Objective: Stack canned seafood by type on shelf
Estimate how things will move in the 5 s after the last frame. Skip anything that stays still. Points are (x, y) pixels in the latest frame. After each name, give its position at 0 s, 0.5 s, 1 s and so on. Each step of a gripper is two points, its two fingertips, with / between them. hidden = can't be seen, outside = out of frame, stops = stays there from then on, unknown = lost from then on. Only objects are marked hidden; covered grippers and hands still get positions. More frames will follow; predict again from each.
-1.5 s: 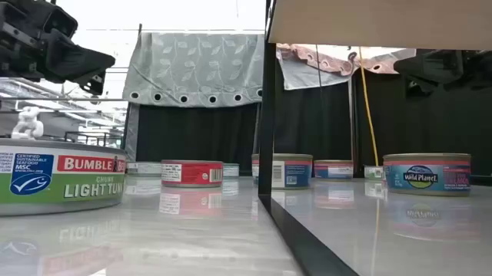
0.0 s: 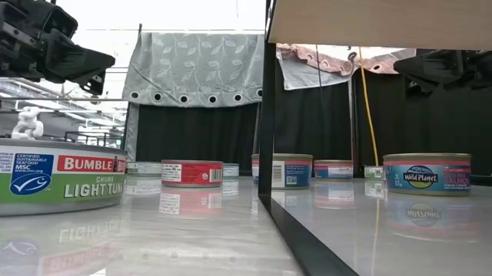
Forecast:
robot's left gripper: (113, 61)/(111, 60) (113, 61)/(111, 60) (113, 61)/(111, 60) (113, 61)/(111, 60) (113, 61)/(111, 60) (113, 61)/(111, 60) (113, 61)/(111, 60) (113, 61)/(111, 60) (121, 62)/(120, 61) outside outside
robot's right gripper: (394, 73)/(394, 73) (395, 73)/(395, 73) (395, 73)/(395, 73) (395, 73)/(395, 73) (394, 72)/(394, 72) (390, 53)/(390, 53) outside outside outside (372, 43)/(372, 43) (379, 88)/(379, 88)

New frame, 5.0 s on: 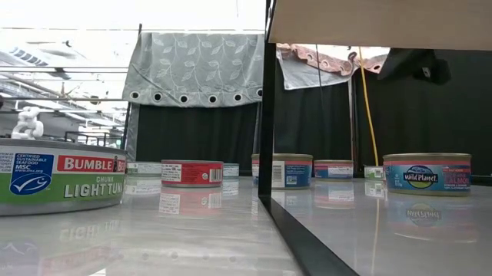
robot's left gripper: outside outside (190, 16)/(191, 15) (183, 6)/(184, 5) (184, 7)/(184, 6) (183, 6)/(183, 5) (182, 6)/(183, 5) (168, 15)/(168, 14) stops
robot's right gripper: (379, 88)/(379, 88) (413, 103)/(413, 103) (425, 139)/(425, 139) (434, 162)/(434, 162) (427, 165)/(427, 165) (438, 172)/(438, 172) (438, 173)/(438, 173) (444, 177)/(444, 177) (449, 193)/(449, 193) (454, 170)/(454, 170) (431, 170)/(431, 170)

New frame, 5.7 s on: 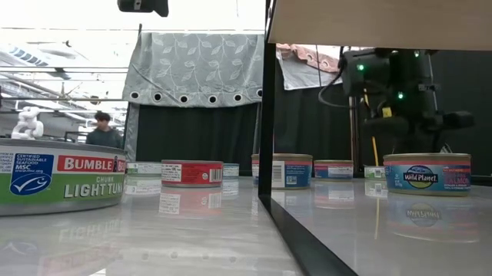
robot's left gripper: (165, 16)/(165, 15) (152, 22)/(153, 21) (153, 16)/(153, 16) (152, 16)/(153, 15) (153, 17)/(153, 16) (156, 20)/(156, 20) (157, 21)/(157, 20) (157, 21)/(157, 21) (156, 22)/(156, 21) (153, 23)/(153, 23) (157, 25)/(157, 25)
robot's right gripper: (425, 186)/(425, 186) (420, 172)/(420, 172) (431, 176)/(431, 176) (423, 167)/(423, 167) (425, 175)/(425, 175) (425, 171)/(425, 171) (426, 172)/(426, 172) (427, 176)/(427, 176) (429, 190)/(429, 190) (427, 168)/(428, 168) (434, 107)/(433, 110)

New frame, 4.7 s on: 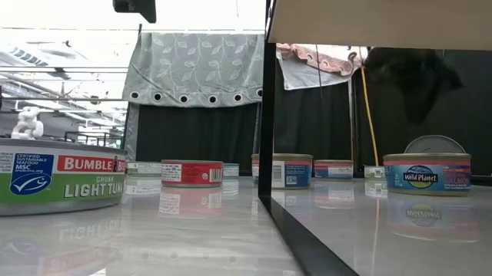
silver-lidded seafood can: (435, 160) (436, 160) (436, 160) (426, 135) hidden hidden hidden hidden hidden hidden hidden
robot's left gripper: (153, 23)/(154, 22) (160, 26)/(160, 26) (163, 25)/(163, 24) (164, 24)/(165, 23) (171, 21)/(171, 21) (166, 3)/(166, 2) outside outside outside outside (198, 42)/(199, 42)
robot's right gripper: (416, 129)/(420, 130) (446, 120)/(439, 122) (444, 157)/(440, 156) (440, 144)/(441, 145) outside outside outside outside outside outside outside

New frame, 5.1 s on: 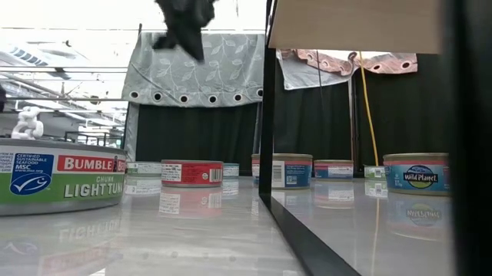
robot's left gripper: (202, 65)/(203, 64) (206, 141)/(206, 141) (209, 161)/(209, 161) (190, 173)/(190, 173) (200, 149)/(200, 149) (208, 155)/(208, 155) (193, 171)/(193, 171) (207, 159)/(207, 159) (213, 155)/(213, 155) (205, 164)/(205, 164) (207, 161)/(207, 161)
robot's right gripper: outside outside outside outside/(358, 2) stops

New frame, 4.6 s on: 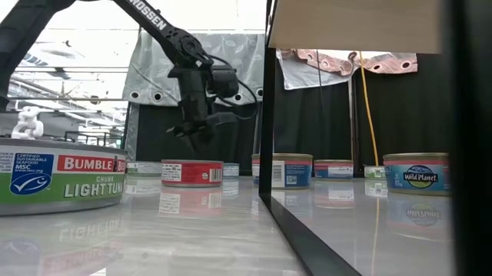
teal seafood can: (221, 171) (221, 171) (221, 171) (218, 171) (216, 171) (215, 171) (215, 170) (207, 163) (184, 159) (178, 159) (174, 160)
robot's left gripper: (206, 163)/(206, 163) (210, 160)/(210, 160) (208, 163)/(208, 163) (208, 156)/(208, 156) (205, 163)/(205, 163) (204, 153)/(204, 153) (195, 162)/(195, 162) (181, 174)/(181, 174) (173, 125)/(173, 124) (195, 104)/(184, 107) (193, 128)/(176, 133)

